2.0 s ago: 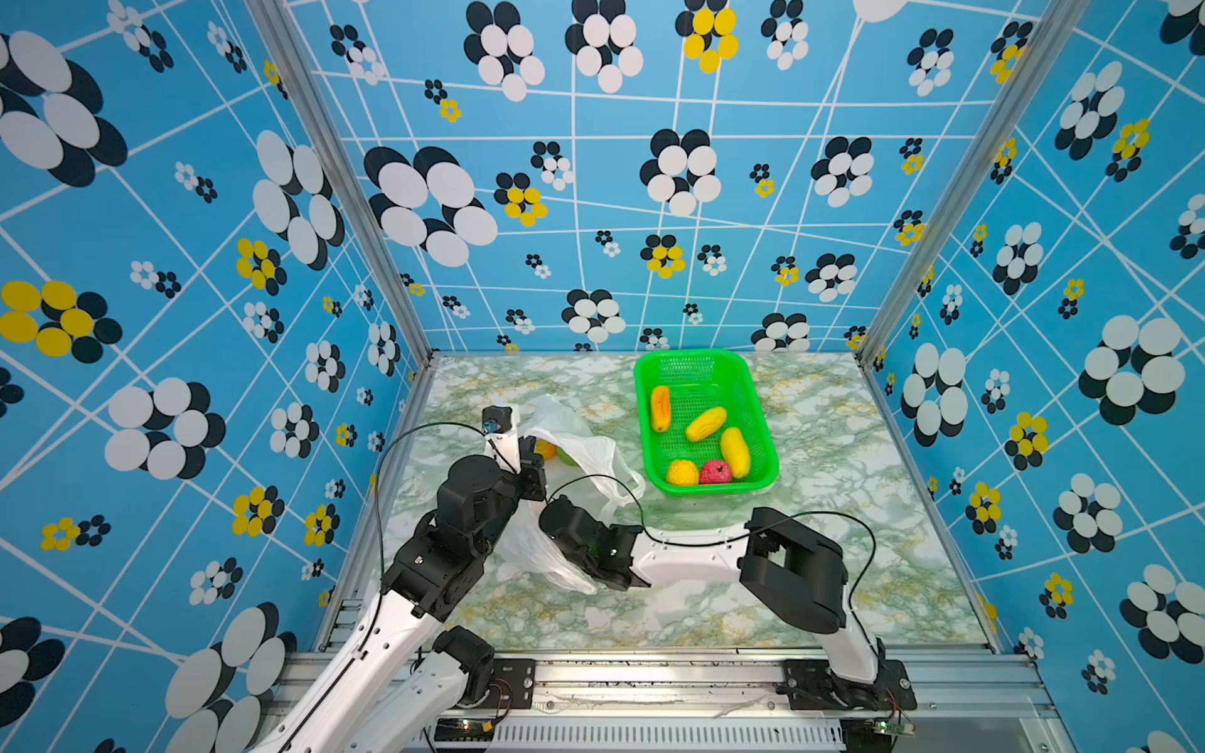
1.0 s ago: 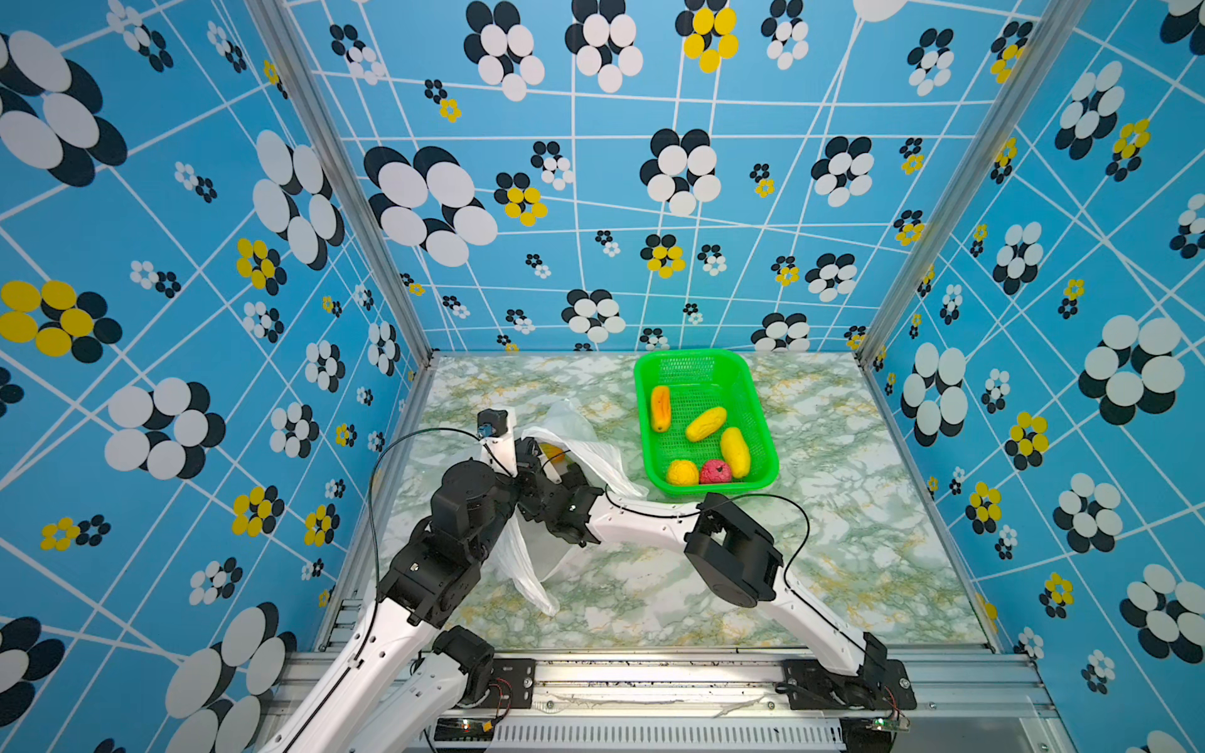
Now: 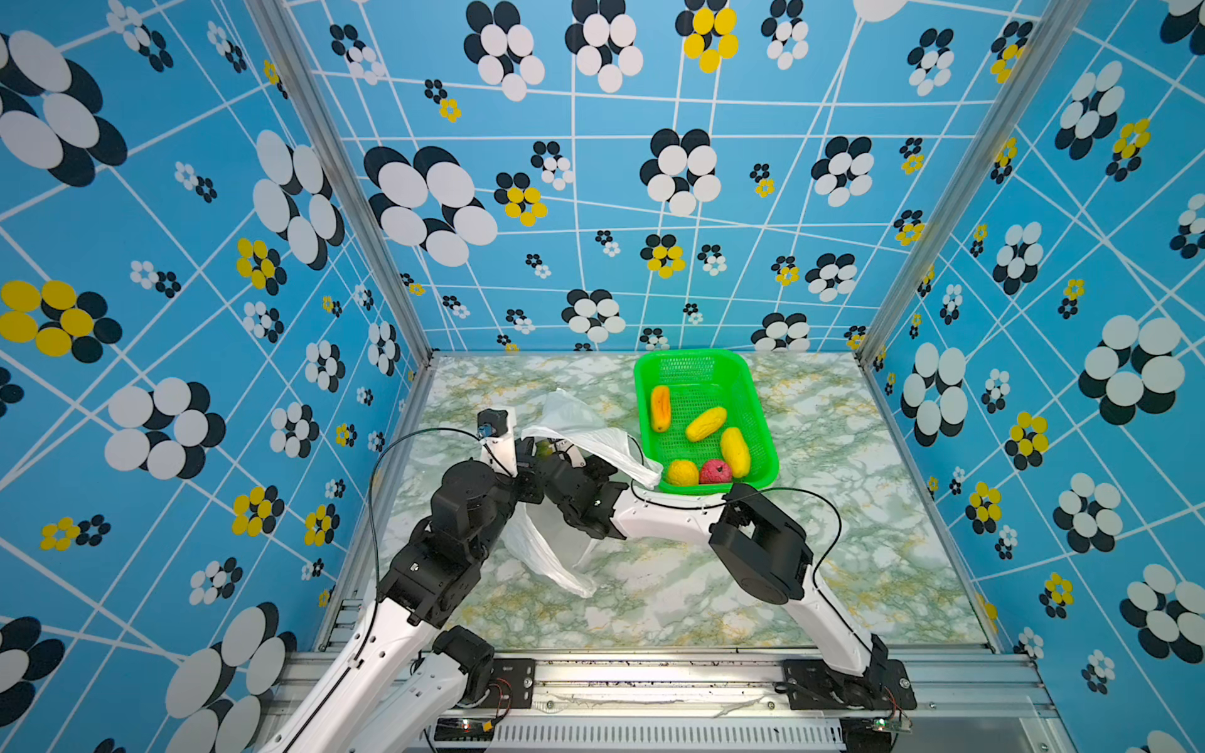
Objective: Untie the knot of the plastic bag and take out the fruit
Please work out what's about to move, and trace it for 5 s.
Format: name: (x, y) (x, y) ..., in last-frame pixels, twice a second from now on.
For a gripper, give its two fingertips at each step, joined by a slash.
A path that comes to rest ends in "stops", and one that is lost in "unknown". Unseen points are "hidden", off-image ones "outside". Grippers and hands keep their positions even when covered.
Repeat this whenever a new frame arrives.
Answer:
white plastic bag: (559, 488) (561, 486) (561, 486) (565, 489) (572, 495) (576, 497) stops
round green fruit: (546, 452) hidden hidden hidden (572, 467) (589, 482) (589, 488) (671, 443) (736, 407) hidden hidden
orange-green papaya: hidden hidden (554, 454) (552, 462) (554, 478) stops
robot's right gripper: (556, 457)/(597, 441) (547, 450)/(588, 435) (537, 483)/(574, 462) (548, 483)/(570, 470) (560, 476)/(584, 461) (570, 492)/(591, 474) (569, 498)/(592, 473) (684, 439)/(714, 429) (703, 398)/(729, 402) (682, 404)/(705, 406) (679, 405)/(711, 407)

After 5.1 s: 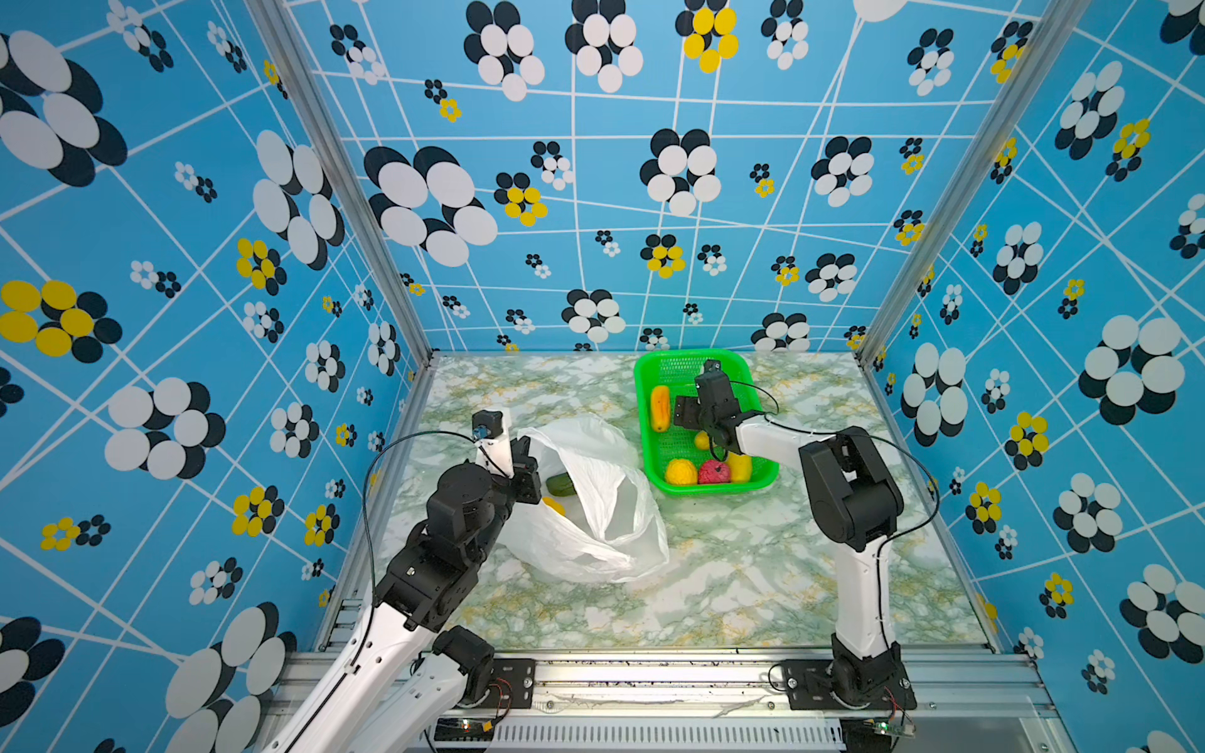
round orange fruit: (552, 506) (552, 506) (552, 506) (552, 506) (549, 507) hidden hidden hidden hidden hidden (596, 515)
robot's left gripper: (528, 437)/(529, 437) (529, 438)/(529, 438) (530, 439)/(531, 439) (531, 441)/(531, 441) (533, 442)/(533, 442) (556, 426)/(557, 426) (564, 432)/(565, 432) (566, 435)/(566, 435) (567, 438)/(567, 438) (560, 433)/(560, 433) (556, 431)/(556, 431)
robot's right gripper: (678, 405)/(713, 408) (688, 419)/(724, 419) (647, 483)/(661, 469) (646, 547)/(649, 541) (596, 550)/(598, 546) (515, 552)/(550, 517) (531, 519)/(570, 493) (499, 506)/(537, 480) (520, 490)/(543, 477) (539, 515)/(562, 497) (583, 502)/(608, 483)

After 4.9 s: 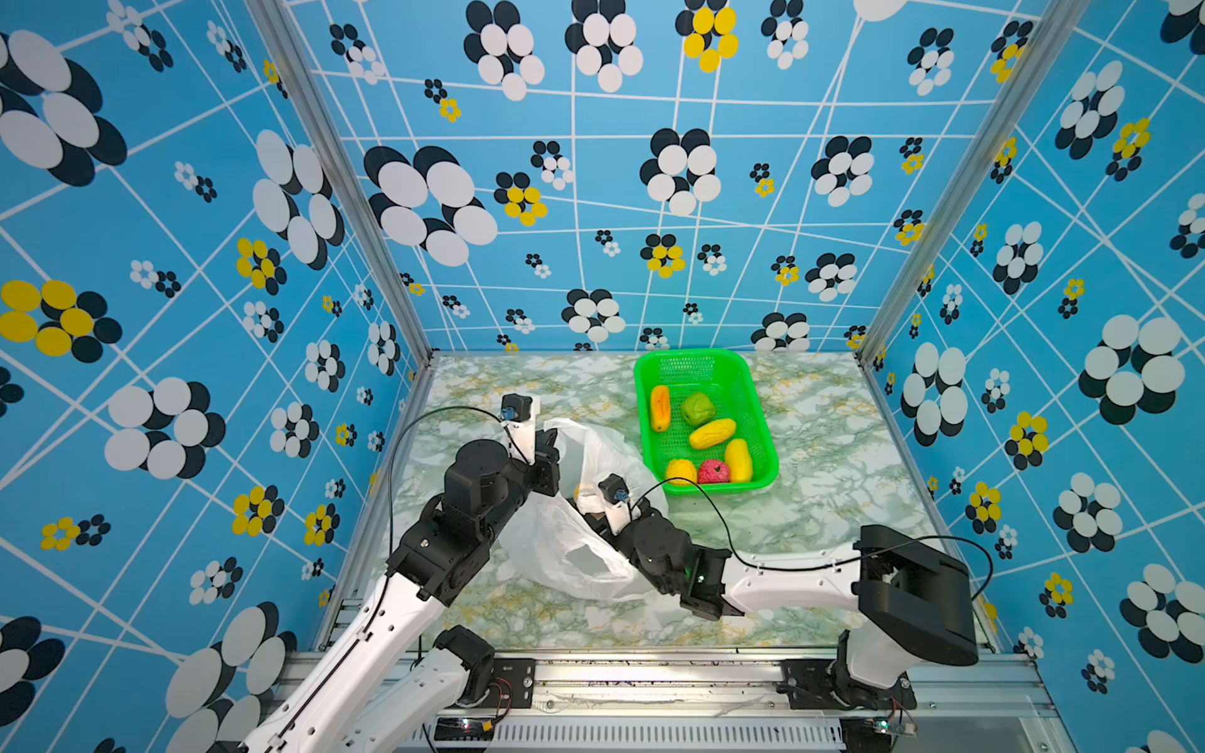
white plastic bag: (582, 512) (601, 527) (581, 511) (535, 484) (514, 471) (525, 473) stops
round orange fruit: (591, 514) (627, 525) (591, 481) (562, 453) (600, 451) (677, 416) (695, 398) (683, 403) hidden (668, 439) (683, 446)
robot's left gripper: (556, 431)/(556, 431) (557, 431)/(557, 431) (552, 429)/(552, 429) (524, 387)/(524, 387) (531, 424)/(531, 424) (540, 430)/(540, 430) (545, 432)/(545, 433) stops
robot's right gripper: (576, 503)/(601, 484) (636, 502)/(661, 482) (600, 512)/(622, 486) (519, 449)/(542, 426) (571, 479)/(593, 456) (676, 404)/(703, 399) (675, 406)/(699, 408) (666, 414)/(689, 416) (668, 418)/(698, 421) (669, 425)/(688, 422) (591, 503)/(601, 490)

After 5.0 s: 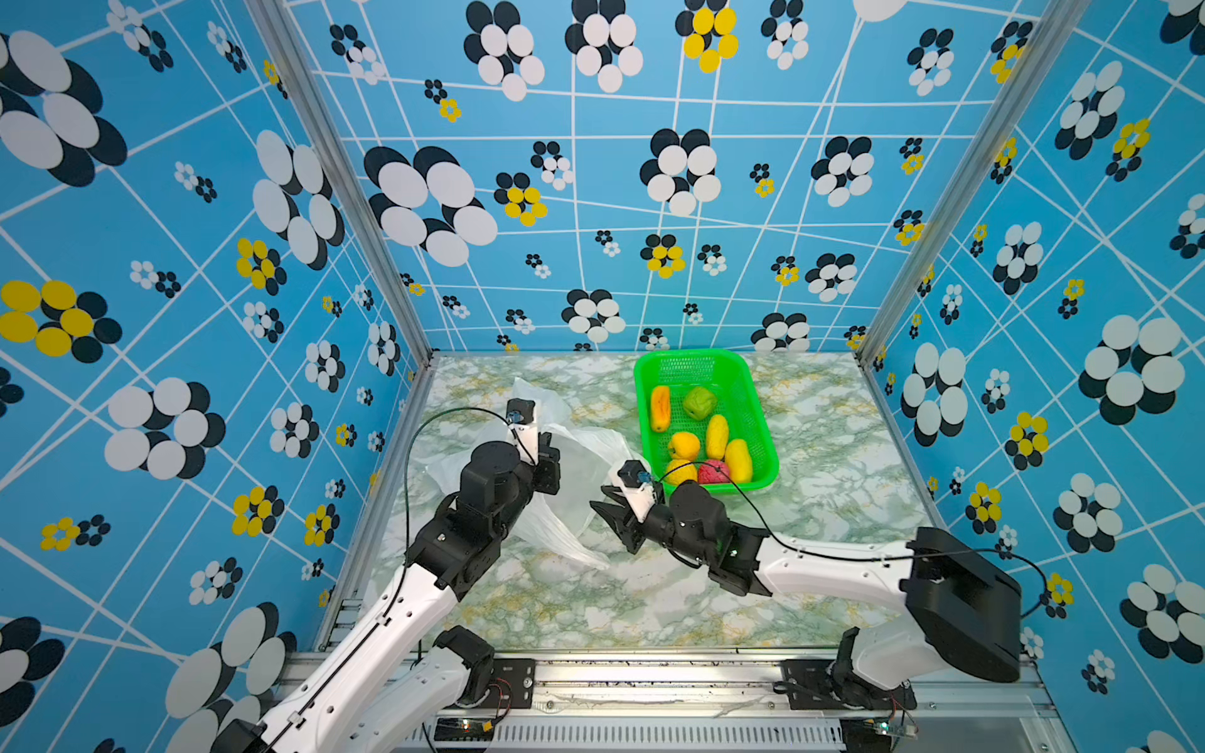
white plastic bag: (531, 473) (529, 474) (529, 478) (530, 470) (538, 463) (544, 463) (562, 464) (579, 448) (551, 461) (527, 475) (541, 452)
orange-green papaya: hidden hidden hidden hidden hidden hidden (565, 450) (560, 451) (545, 494) (552, 514) (639, 444)
robot's left gripper: (550, 433)/(550, 433) (550, 436)/(550, 436) (550, 435)/(550, 435) (549, 437)/(549, 437) (551, 438)/(551, 438) (550, 440)/(551, 440) (543, 438)/(543, 438) (544, 438)/(544, 438) (537, 437)/(537, 437) (530, 437)/(530, 437) (563, 410)/(563, 411)
robot's right gripper: (591, 503)/(601, 490) (532, 512)/(543, 500) (498, 512)/(528, 494) (519, 485)/(557, 473) (502, 450)/(539, 448) (507, 451)/(538, 451) (543, 462)/(560, 461) (562, 455)/(576, 452) (527, 505)/(541, 498) (533, 550)/(547, 532) (619, 454)/(638, 444)

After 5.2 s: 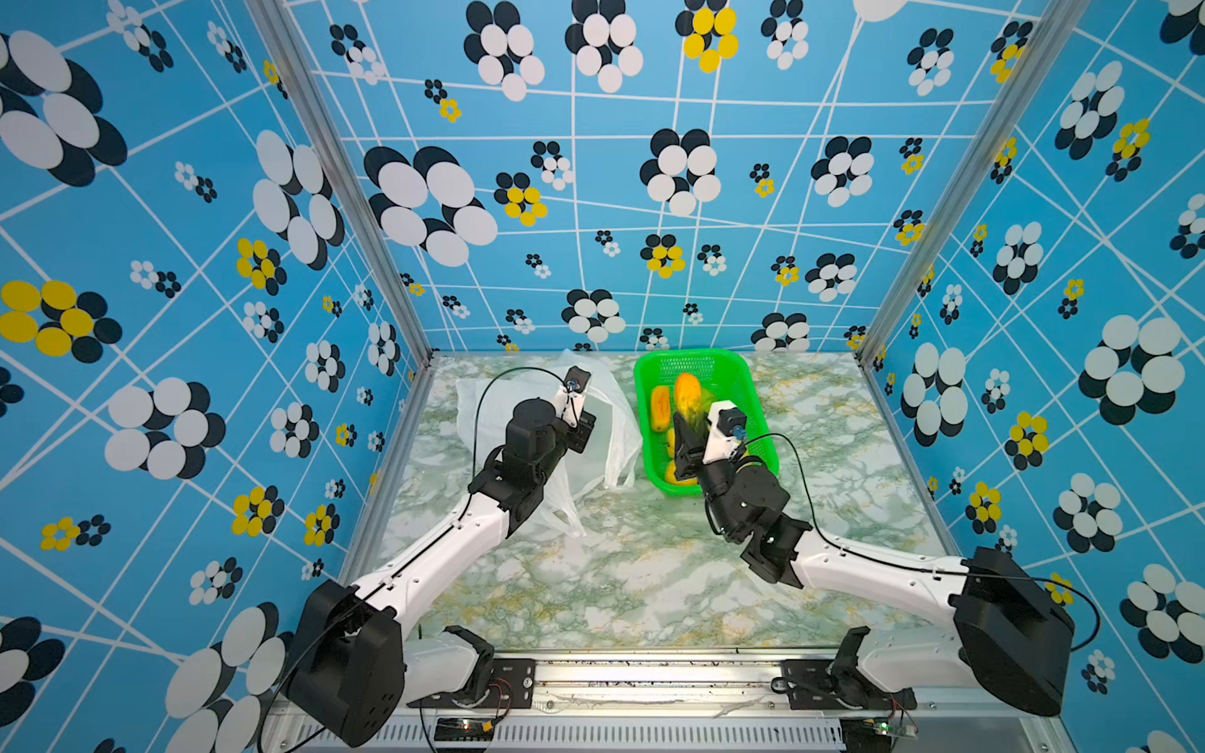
white plastic bag: (552, 437) (569, 431) (566, 425) (559, 424) (559, 424) (559, 425) (562, 420) (564, 414) stops
orange-green papaya: (689, 401) (727, 395) (725, 406) stops
robot's left gripper: (582, 393)/(583, 393) (582, 393)/(582, 394) (572, 398)/(588, 406) (558, 394)/(604, 418) (524, 421)/(575, 446) (443, 422)/(492, 410) (392, 517)/(431, 479) (472, 442)/(517, 437) (459, 455)/(500, 443) (486, 450)/(530, 450) (480, 450)/(524, 449)
robot's right gripper: (676, 415)/(695, 412) (717, 403)/(733, 406) (717, 409)/(732, 413) (715, 414)/(737, 419) (718, 413)/(742, 419) (739, 379)/(783, 393) (823, 444)/(868, 464) (796, 443)/(840, 453) (795, 459)/(840, 467) (791, 450)/(837, 456) (791, 450)/(837, 456)

